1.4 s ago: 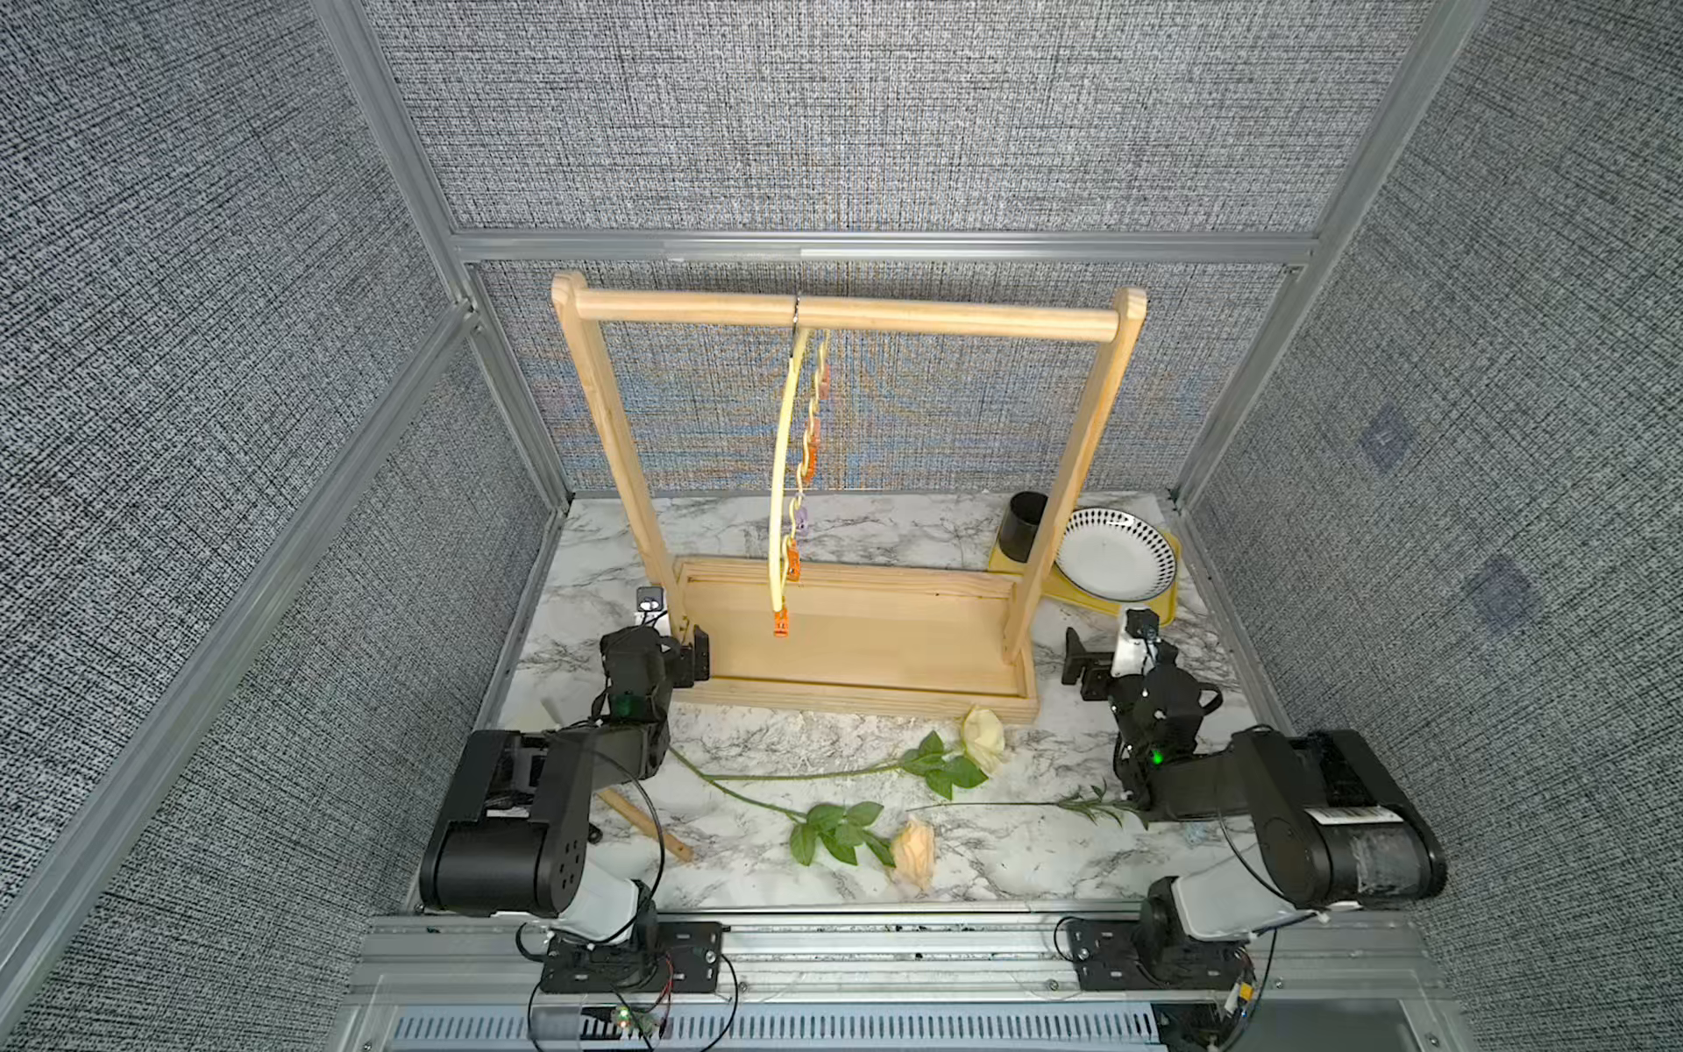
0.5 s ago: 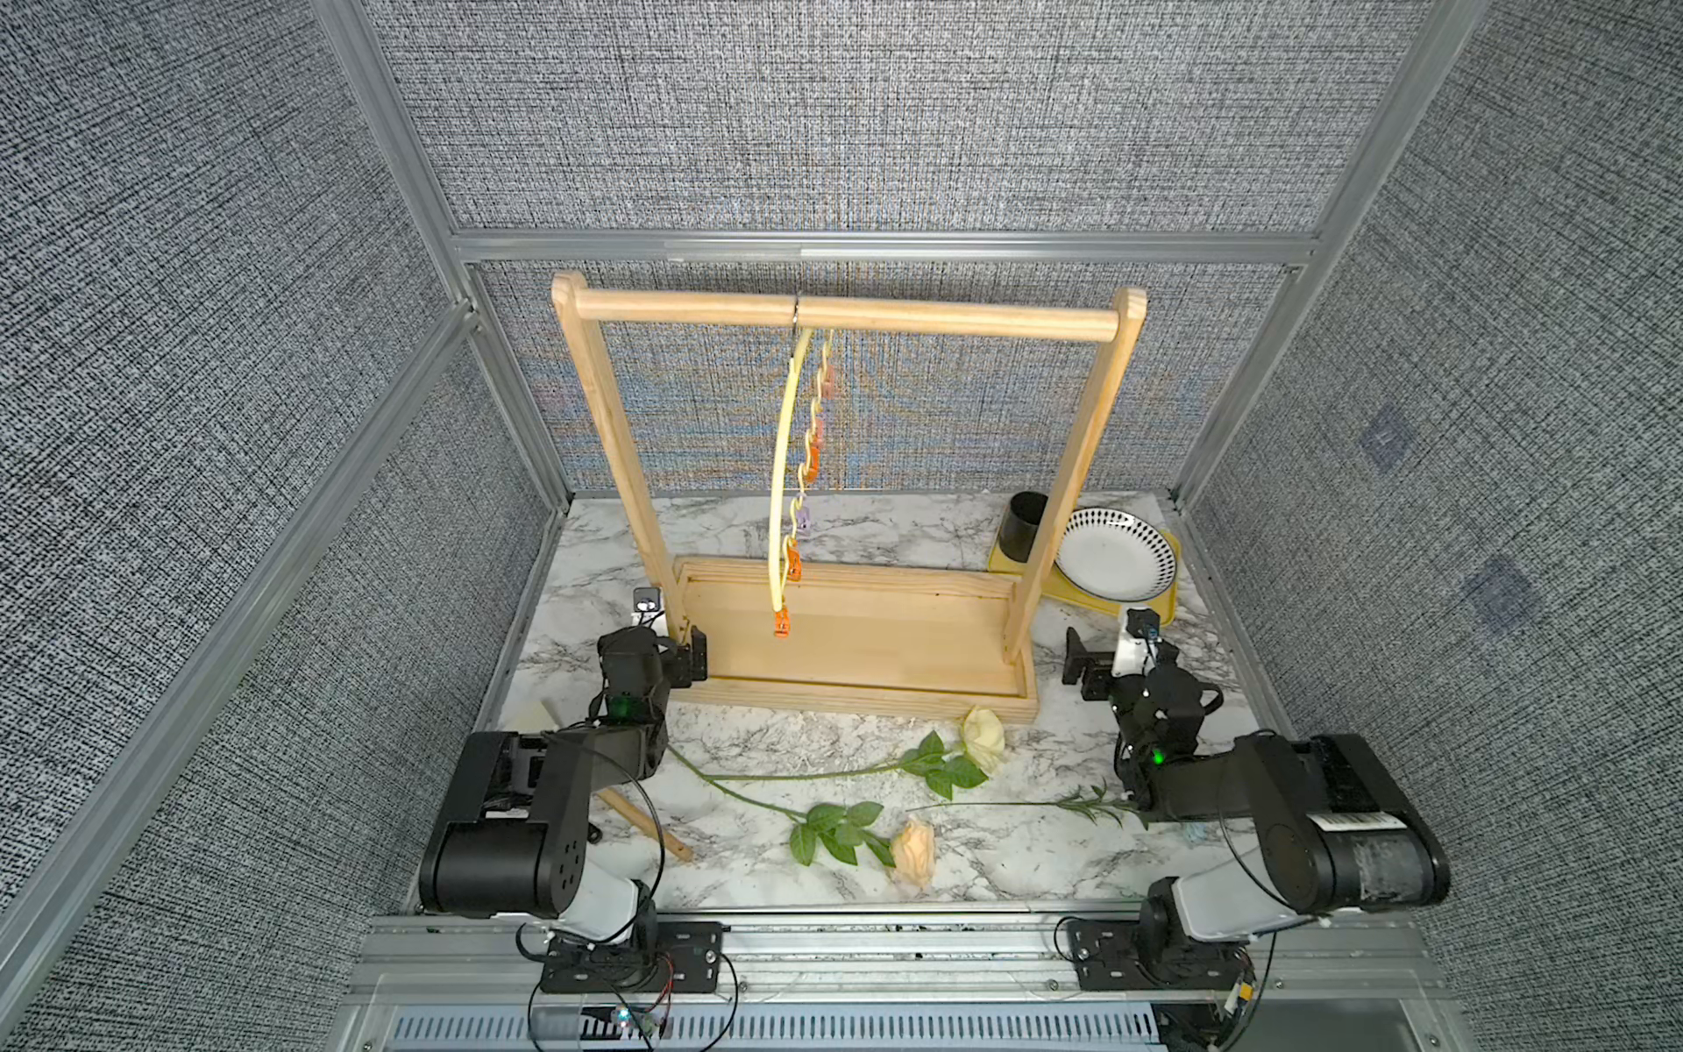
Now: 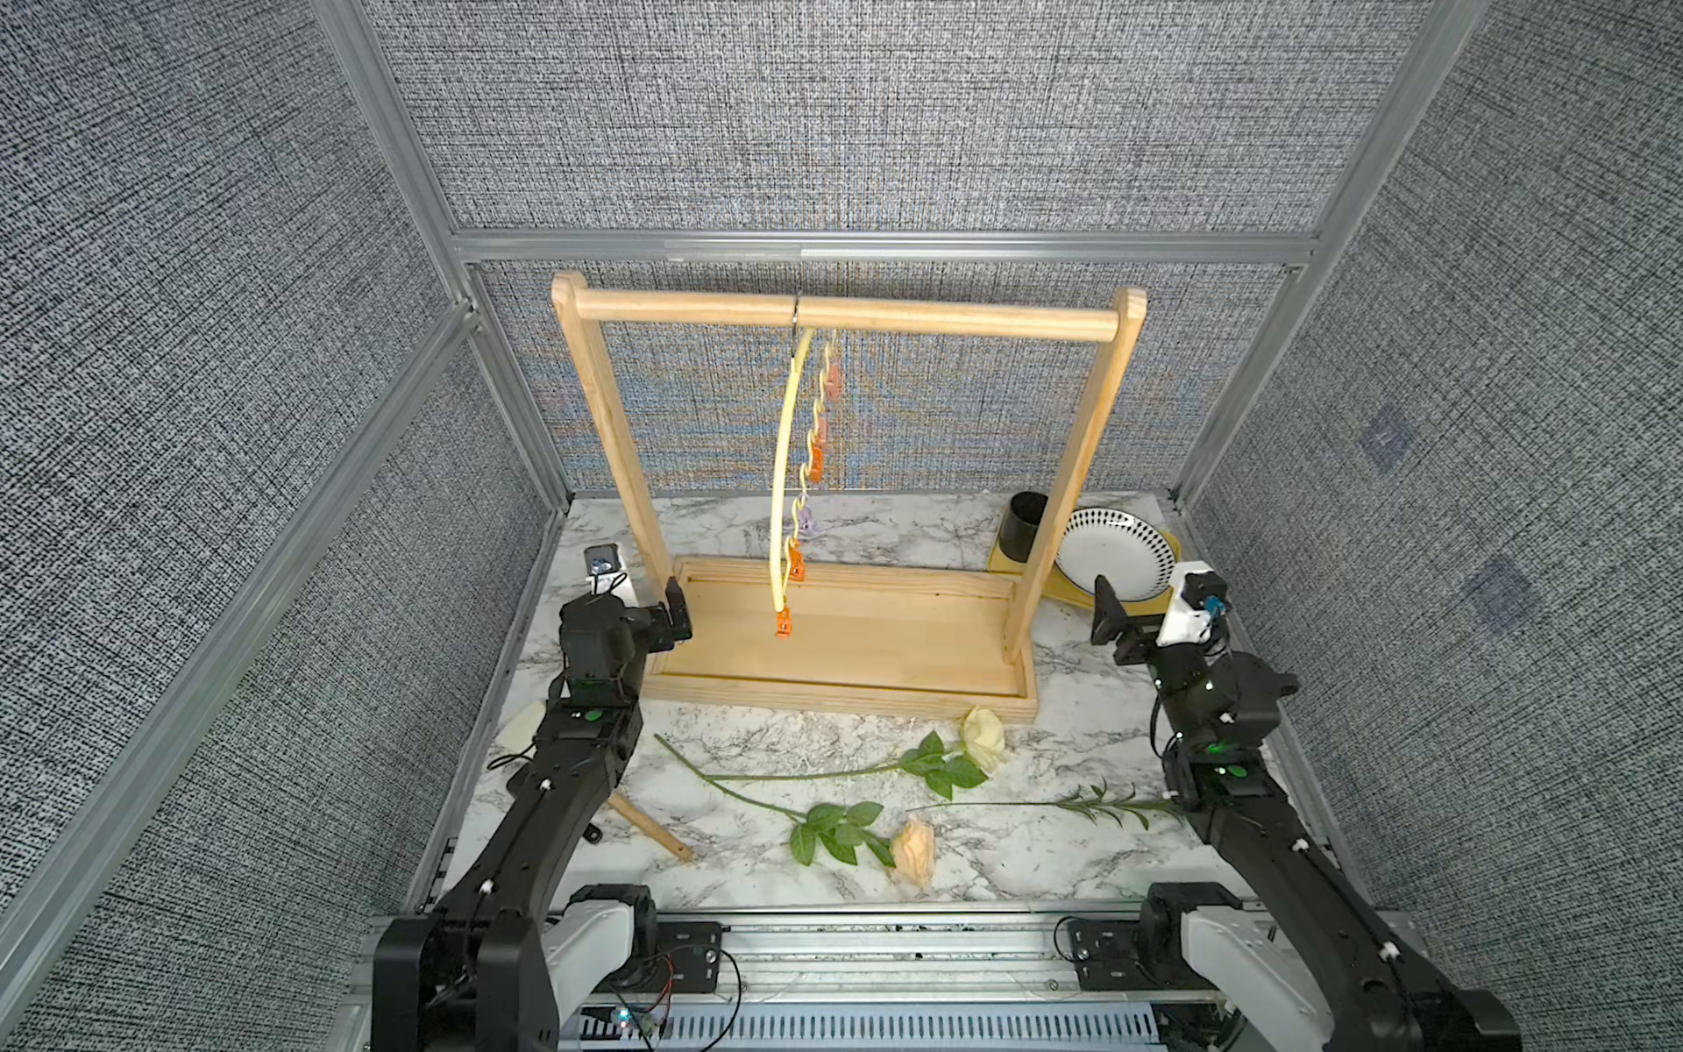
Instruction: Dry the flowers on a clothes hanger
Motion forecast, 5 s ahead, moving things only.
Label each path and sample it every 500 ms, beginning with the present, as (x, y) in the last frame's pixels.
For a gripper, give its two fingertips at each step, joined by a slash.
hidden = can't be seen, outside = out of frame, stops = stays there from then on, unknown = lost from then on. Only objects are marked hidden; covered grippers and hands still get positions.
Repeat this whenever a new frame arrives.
white rose: (889, 765) (889, 765) (889, 765) (889, 765) (889, 765) (889, 760) (902, 697) (912, 685) (915, 677) (907, 675) (901, 674)
robot's left gripper: (601, 591)/(672, 581) (607, 588)/(677, 567) (574, 628)/(642, 590) (562, 642)/(629, 598) (560, 643)/(628, 600) (552, 639)/(623, 597) (556, 571)/(632, 536) (633, 544)/(700, 537) (695, 607)/(754, 616) (731, 649)/(781, 662) (747, 617)/(796, 625)
robot's right gripper: (1100, 578)/(1175, 573) (1043, 593)/(1107, 571) (895, 780)/(893, 713) (900, 800)/(893, 749) (890, 779)/(888, 756) (892, 764)/(891, 760) (911, 707)/(911, 703) (912, 696)/(913, 692) (907, 683)/(908, 680) stops

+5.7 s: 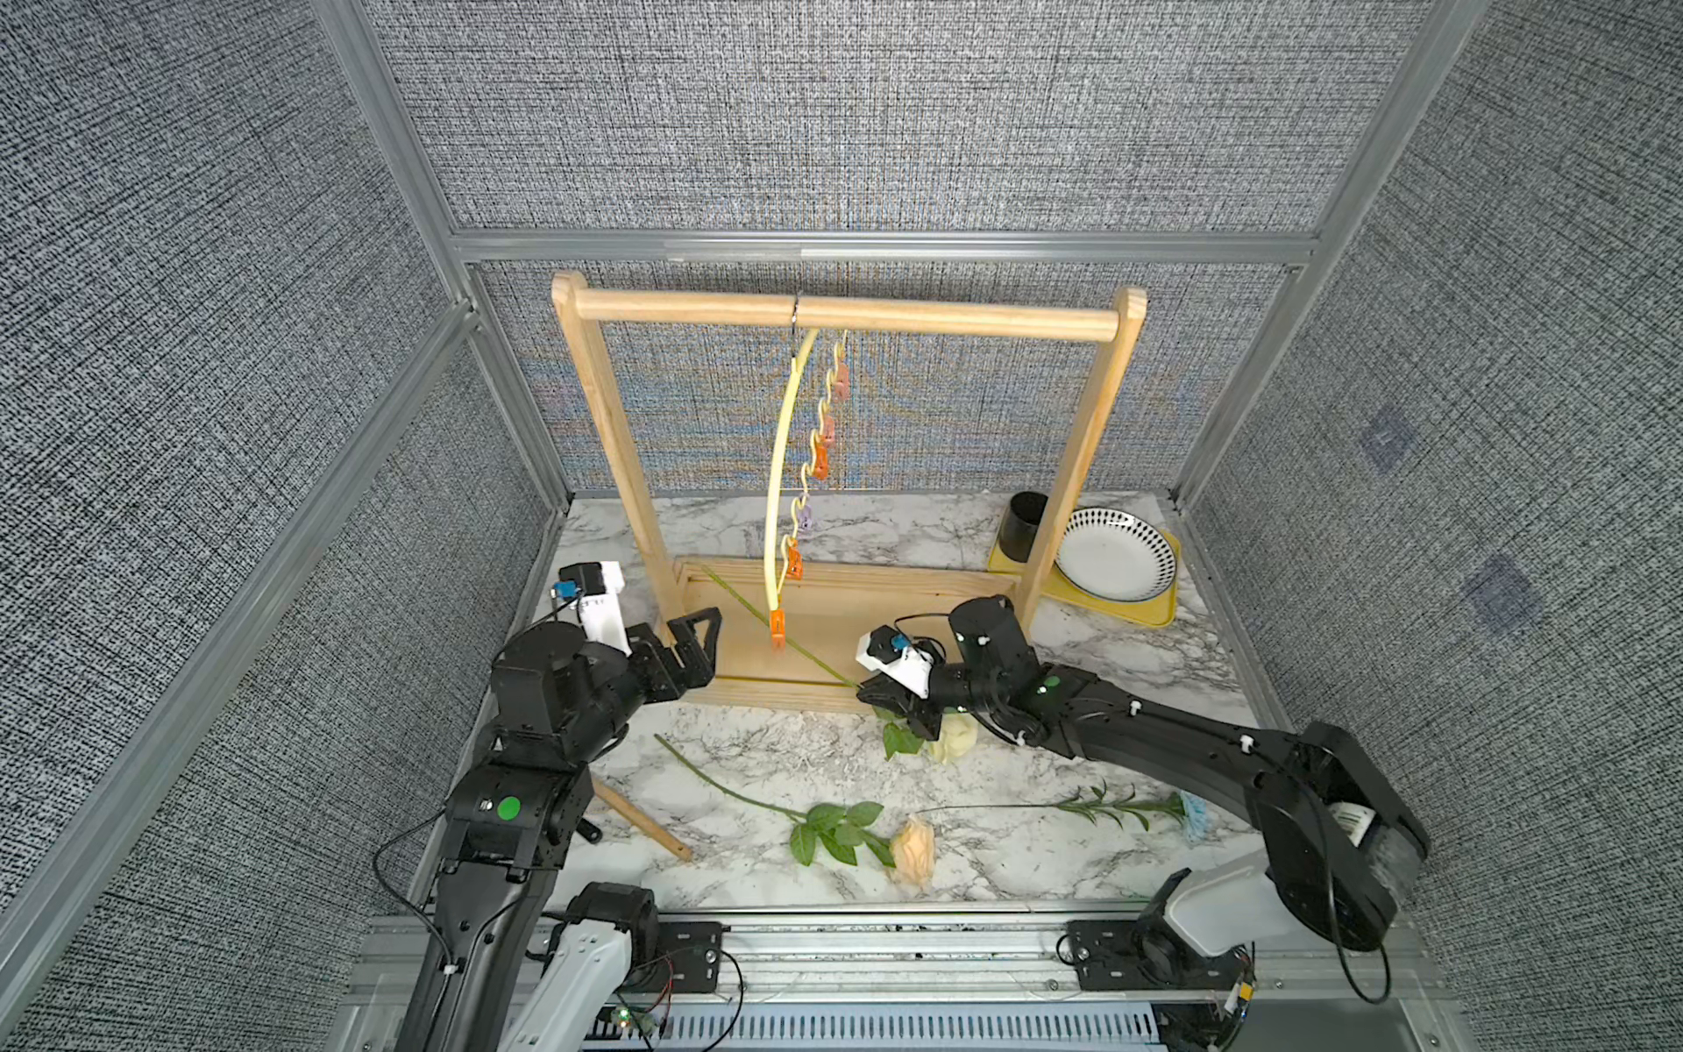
white rose: (855, 684) (802, 671) (773, 657) (773, 660) (757, 650) (742, 639) (739, 636) (739, 636) (739, 632) (764, 621) (783, 624)
robot's left gripper: (654, 626)/(719, 613) (694, 641)/(736, 611) (722, 636)/(749, 617) (743, 616)/(744, 615) (731, 606)/(734, 606) (723, 597)/(726, 597) (721, 596)/(725, 596) (720, 595)/(724, 595) (721, 592)/(725, 592) (736, 575)/(739, 574) (750, 582)/(752, 580)
robot's right gripper: (859, 696)/(859, 692) (810, 686)/(810, 682) (778, 673)/(779, 670) (762, 674)/(766, 663) (802, 690)/(810, 638) (778, 649)/(787, 595) (763, 631)/(771, 595) (758, 621)/(766, 588) (754, 613)/(758, 593) (744, 609)/(749, 590) (740, 598)/(745, 579)

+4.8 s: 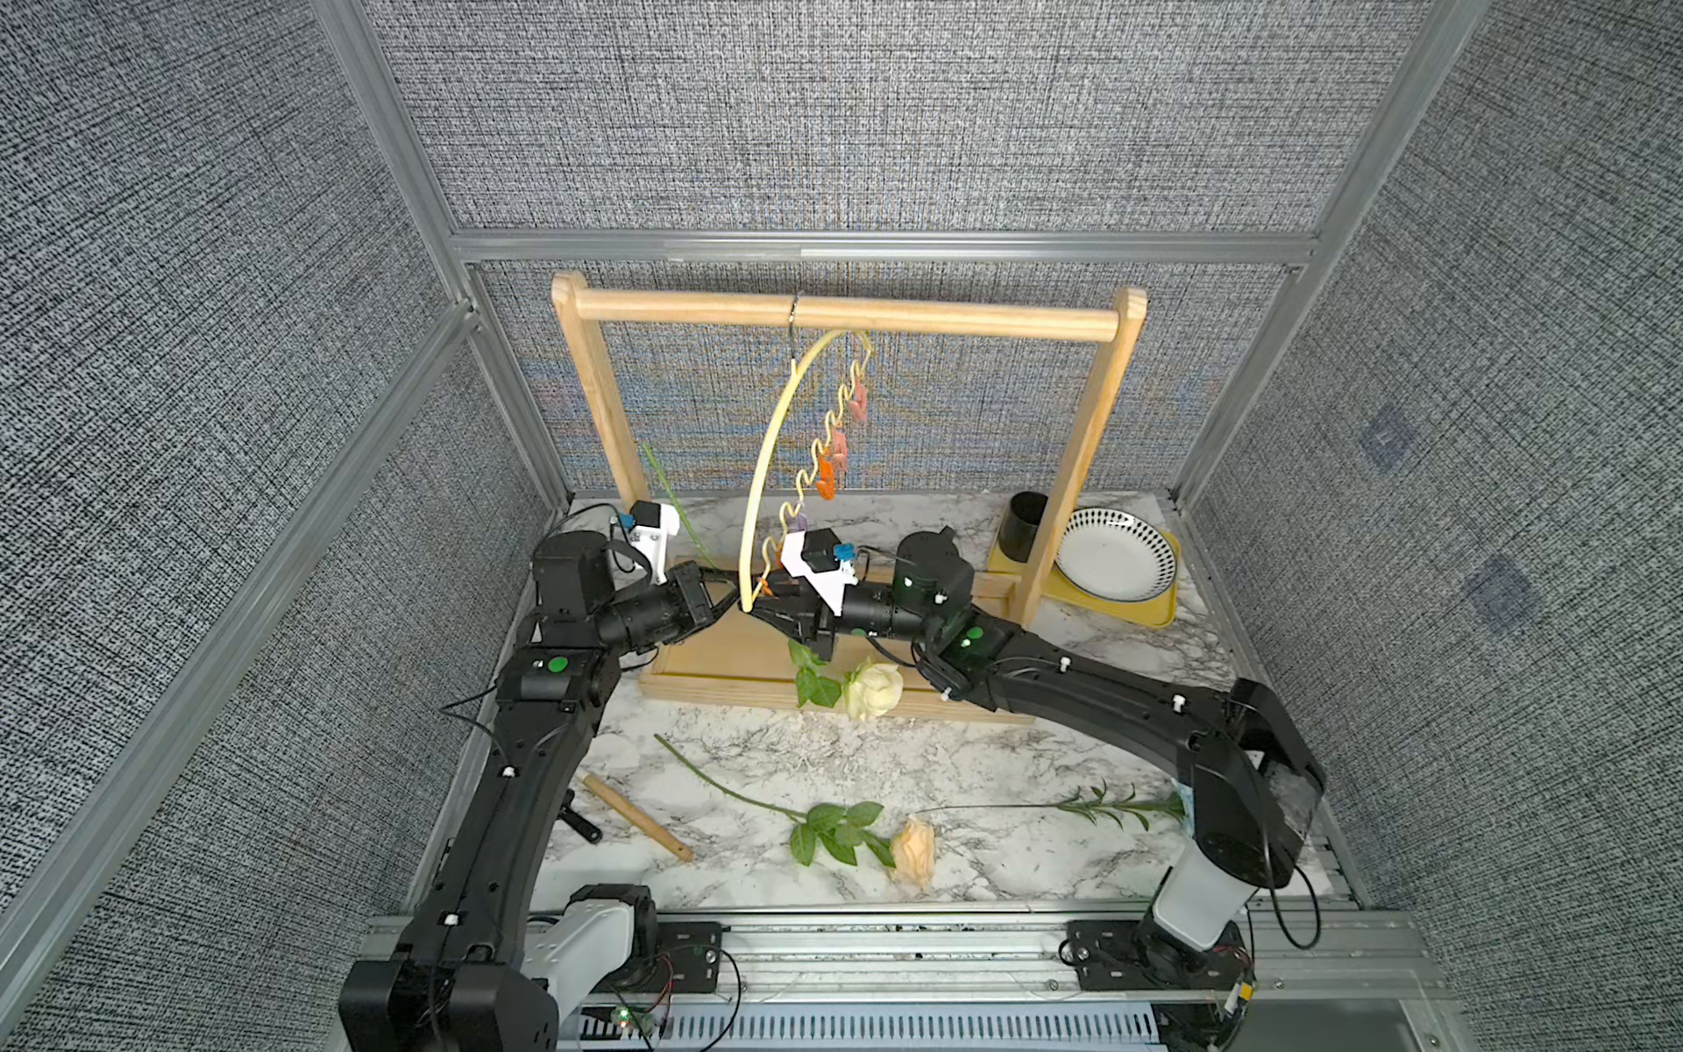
robot's left gripper: (747, 580)/(750, 579) (753, 583)/(755, 580) (755, 577)/(757, 574) (755, 570)/(757, 568) (758, 572)/(760, 569) (759, 570)/(761, 568) (760, 571)/(762, 569) (753, 580)/(765, 563) (739, 584)/(768, 553) (715, 594)/(757, 568) (675, 607)/(729, 586)
robot's right gripper: (740, 602)/(745, 582) (740, 598)/(744, 579) (740, 598)/(745, 580) (745, 598)/(749, 581) (750, 596)/(755, 581) (751, 597)/(756, 579) (748, 606)/(758, 572) (752, 614)/(764, 569) (765, 630)/(777, 584) (798, 638)/(812, 591) (840, 663)/(851, 613)

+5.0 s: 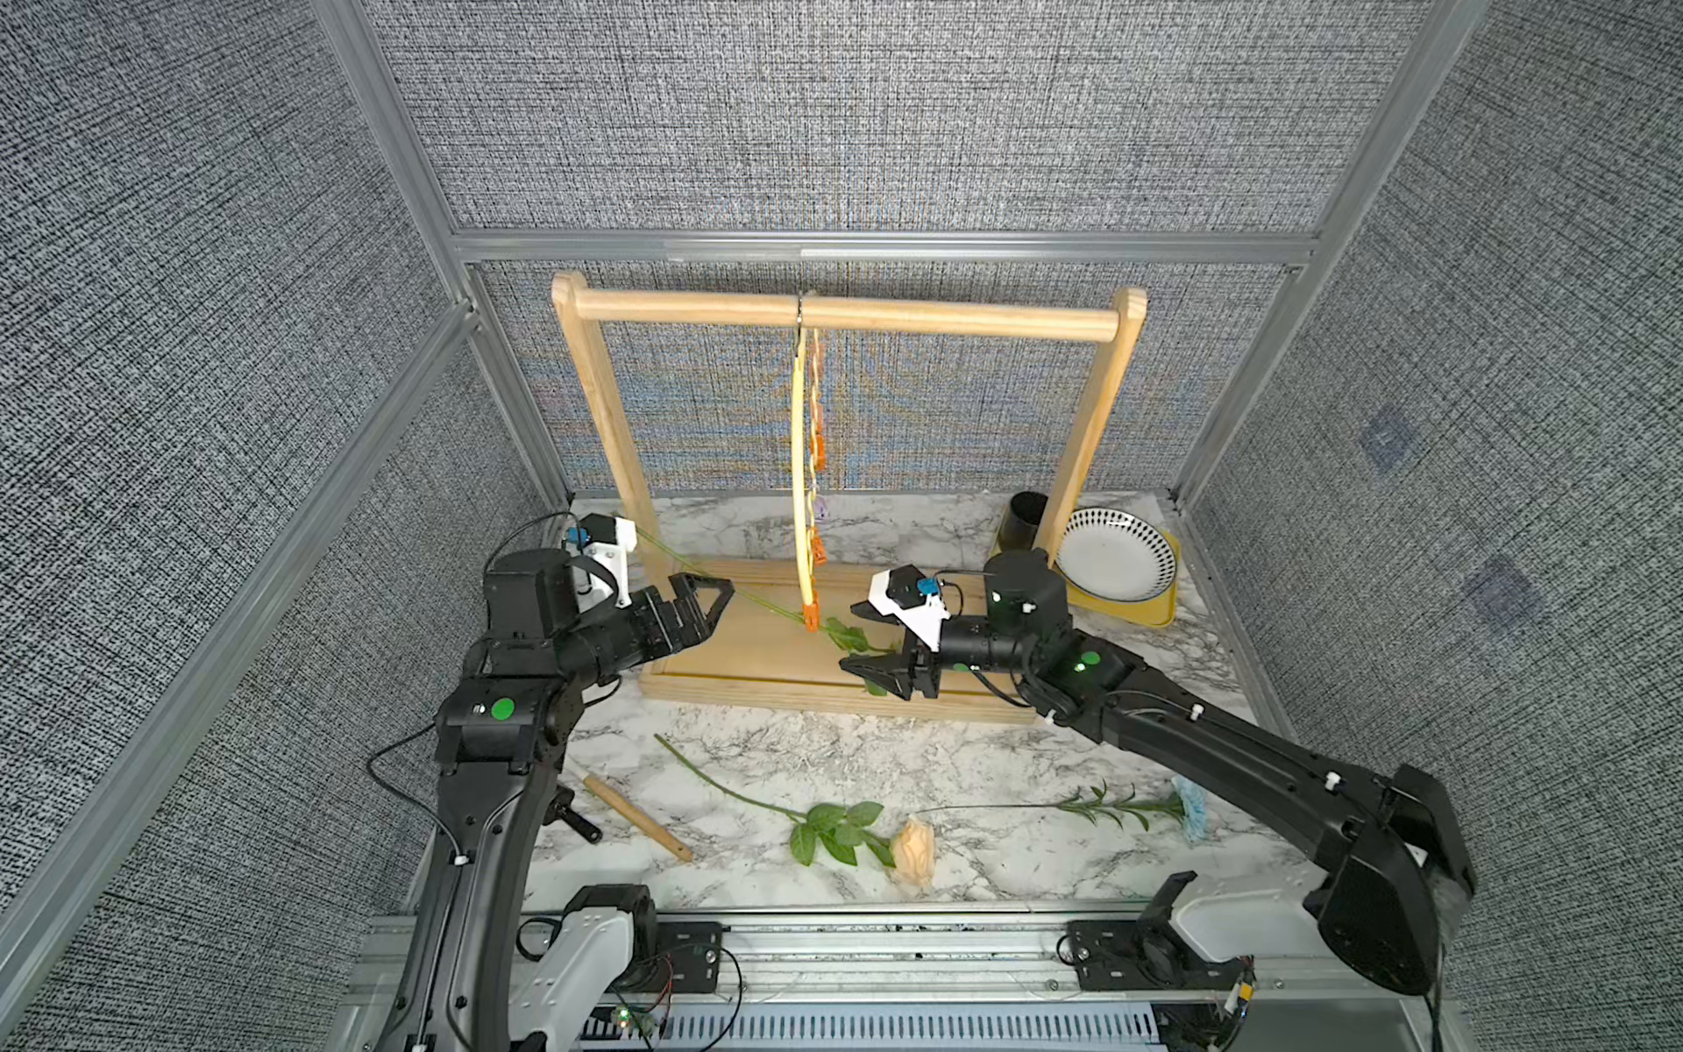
robot's left gripper: (675, 607)/(729, 586) (594, 643)/(658, 600) (542, 720)/(594, 655) (558, 768)/(597, 698) (583, 796)/(615, 728) (605, 801)/(635, 735) (610, 799)/(641, 734) (662, 826)/(690, 777) (693, 812)/(722, 776) (713, 804)/(733, 780) (717, 799)/(720, 795)
robot's right gripper: (840, 663)/(851, 613) (875, 724)/(876, 667) (841, 834)/(830, 780) (820, 845)/(814, 804) (840, 846)/(837, 807) (855, 845)/(854, 811) (858, 849)/(857, 811) (863, 849)/(863, 808) (855, 843)/(852, 799) stops

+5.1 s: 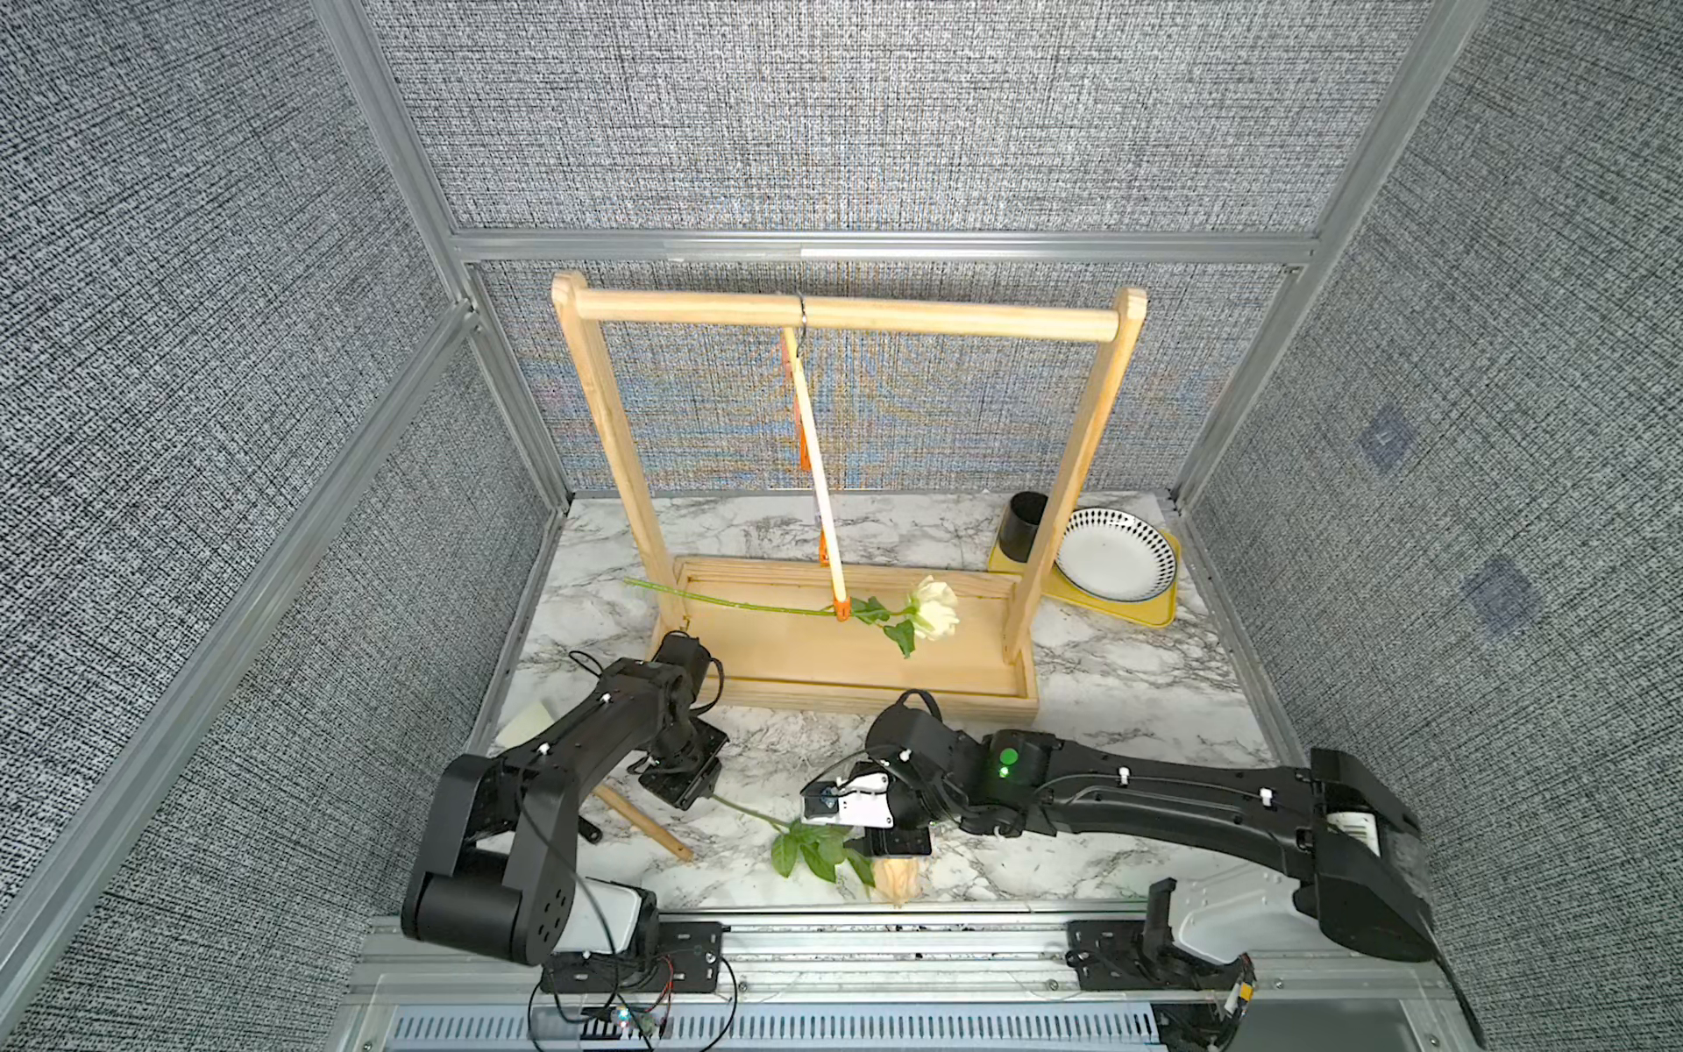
peach rose: (792, 828) (799, 802) (803, 800) (803, 804) (802, 807) (805, 807) (810, 815) (827, 818) (827, 804) (824, 737) (833, 645)
robot's left gripper: (709, 796)/(711, 793) (706, 780)/(707, 777) (709, 780)/(711, 776) (713, 777)/(714, 774) (687, 795)/(703, 761) (652, 795)/(670, 759) (653, 793)/(674, 757) (606, 734)/(655, 679) (373, 704)/(466, 622) (582, 550)/(666, 553) (684, 510)/(732, 583)
robot's right gripper: (848, 846)/(844, 799) (840, 844)/(838, 796) (849, 824)/(853, 784) (851, 823)/(854, 791) (849, 825)/(853, 790) (860, 825)/(862, 804) (871, 819)/(871, 813) (891, 826)/(891, 819) (874, 829)/(874, 822) (866, 782)/(867, 774) (906, 704)/(909, 698)

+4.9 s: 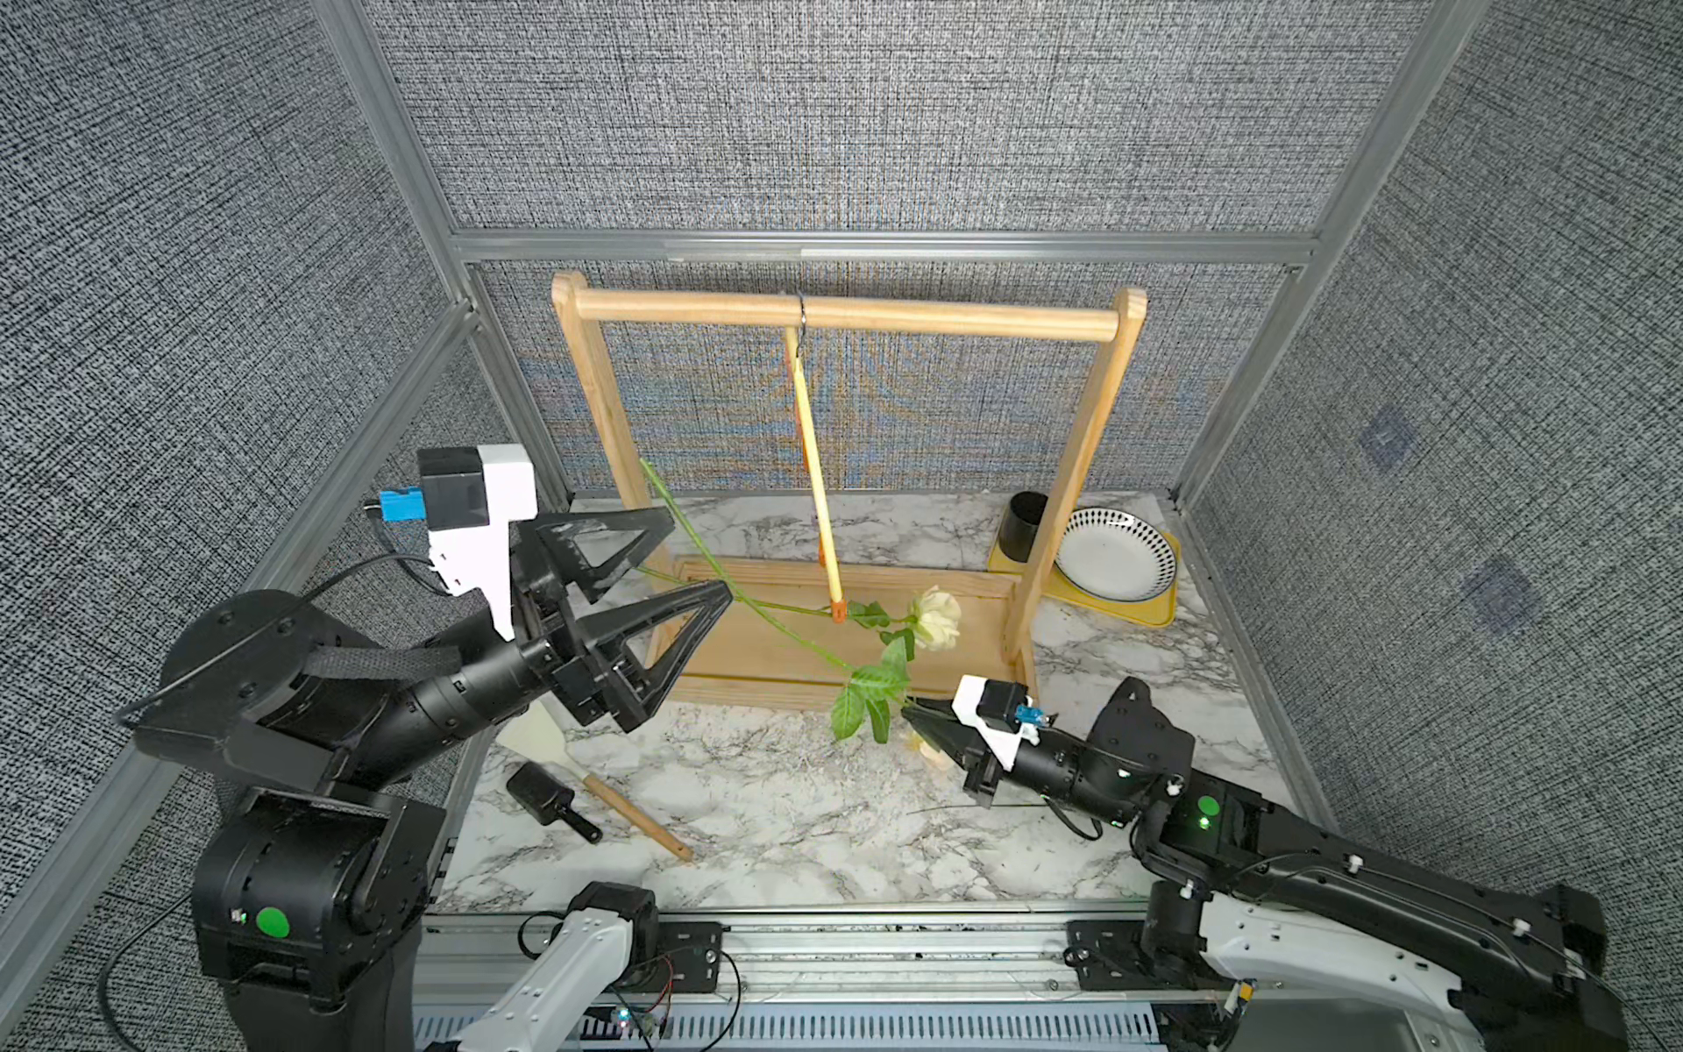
peach rose: (831, 660) (842, 586) (832, 562) (831, 552) (795, 552) (713, 631) (630, 654) (574, 659) (627, 615) (677, 599) (695, 592)
robot's left gripper: (672, 511)/(725, 580) (743, 524)/(774, 572) (829, 547)/(840, 578) (842, 548)/(845, 555) (821, 543)/(824, 547) (726, 637)/(729, 640) (641, 672)/(646, 672) (572, 674)/(577, 672) (620, 612)/(624, 610) (672, 589)/(675, 587) (685, 575)/(688, 573)
robot's right gripper: (901, 712)/(904, 705) (912, 664)/(916, 658) (893, 645)/(897, 638) (888, 640)/(891, 633) (867, 674)/(893, 620) (886, 638)/(909, 577) (897, 560)/(918, 516) (889, 570)/(903, 533) (873, 573)/(880, 541) (845, 573)/(847, 537) (821, 571)/(818, 533)

